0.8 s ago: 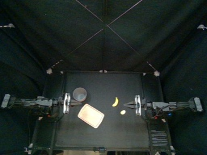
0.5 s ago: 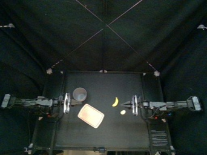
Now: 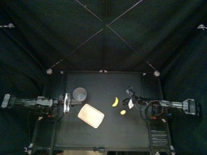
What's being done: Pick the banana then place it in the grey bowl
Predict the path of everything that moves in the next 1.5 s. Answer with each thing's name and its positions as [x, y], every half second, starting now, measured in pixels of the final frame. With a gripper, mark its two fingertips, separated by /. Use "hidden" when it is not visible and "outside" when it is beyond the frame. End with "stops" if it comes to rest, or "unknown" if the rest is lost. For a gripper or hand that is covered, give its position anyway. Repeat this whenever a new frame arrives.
right gripper: [123, 102]/[123, 103] [122, 103]/[123, 104] [116, 100]/[120, 101] [113, 102]/[120, 102]

